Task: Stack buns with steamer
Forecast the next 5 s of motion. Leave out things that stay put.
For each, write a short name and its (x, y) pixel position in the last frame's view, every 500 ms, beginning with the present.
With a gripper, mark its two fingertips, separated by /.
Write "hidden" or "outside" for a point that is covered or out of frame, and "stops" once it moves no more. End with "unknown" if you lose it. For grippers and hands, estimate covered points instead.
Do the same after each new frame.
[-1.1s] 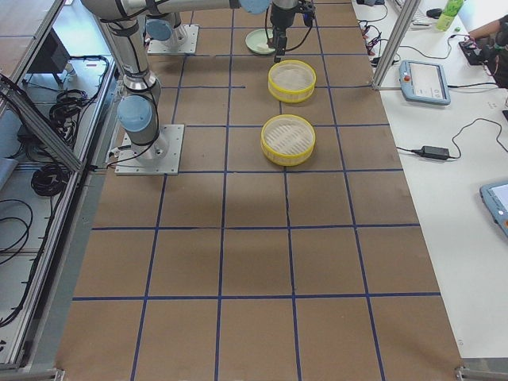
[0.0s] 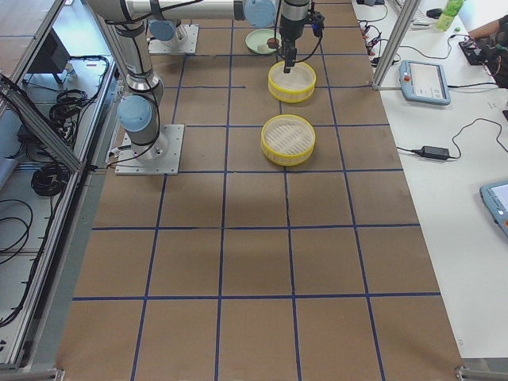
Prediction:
yellow steamer tray: (288, 140) (288, 140) (288, 140) (288, 140) (288, 140) (288, 140) (291, 139) (293, 138) (295, 128) (298, 117) (300, 106)
left gripper: outside outside outside (270, 42)/(270, 36) (269, 44)/(269, 39) (268, 47)/(268, 41) (268, 45)/(269, 40) (269, 44)/(270, 39) (276, 45)/(277, 40) (285, 47)/(285, 42) (291, 47)/(291, 42)
right gripper: (287, 73)/(287, 67) (292, 100)/(293, 94) (298, 126)/(298, 120) (299, 145)/(299, 139) (294, 155)/(294, 149) (290, 162)/(290, 157) (293, 160)/(293, 156) (296, 158)/(296, 154) (297, 147)/(297, 143) (299, 134)/(299, 130) (300, 122)/(300, 118)

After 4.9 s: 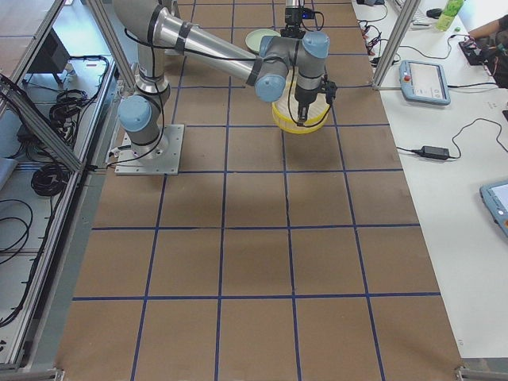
yellow steamer tray: (300, 109) (299, 98) (298, 84) (297, 67) (296, 68) stops
left gripper: (291, 48)/(291, 43) (291, 45)/(291, 41) (291, 44)/(291, 39) (291, 45)/(291, 40) (290, 48)/(290, 44) (289, 52)/(289, 47) (289, 55)/(289, 50) (287, 59)/(287, 54) outside outside outside
right gripper: (300, 125)/(300, 121) (299, 114)/(299, 110) (295, 99)/(295, 95) (289, 79)/(289, 75) (288, 80)/(288, 76) (287, 81)/(287, 77) (285, 82)/(286, 78) (284, 84)/(285, 78) (282, 77)/(283, 71) (280, 68)/(280, 63) (277, 60)/(278, 54)

